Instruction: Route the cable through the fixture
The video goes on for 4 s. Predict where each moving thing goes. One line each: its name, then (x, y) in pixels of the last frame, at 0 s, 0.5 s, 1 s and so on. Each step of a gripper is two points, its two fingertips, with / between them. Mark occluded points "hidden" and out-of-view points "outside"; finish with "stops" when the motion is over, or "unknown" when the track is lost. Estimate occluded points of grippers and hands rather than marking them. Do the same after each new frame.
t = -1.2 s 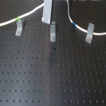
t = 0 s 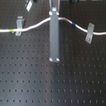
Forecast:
white cable: (54, 18) (53, 20) (53, 22) (53, 24) (53, 24) (53, 23) (53, 24) (53, 25) (53, 26)
robot gripper: (54, 20)/(54, 17) (52, 22)/(52, 19) (50, 23)/(50, 21) (48, 25)/(48, 23) (49, 26)/(49, 23) (51, 25)/(50, 23) (51, 26)/(51, 24) (52, 27)/(51, 25) (52, 28)/(52, 26)

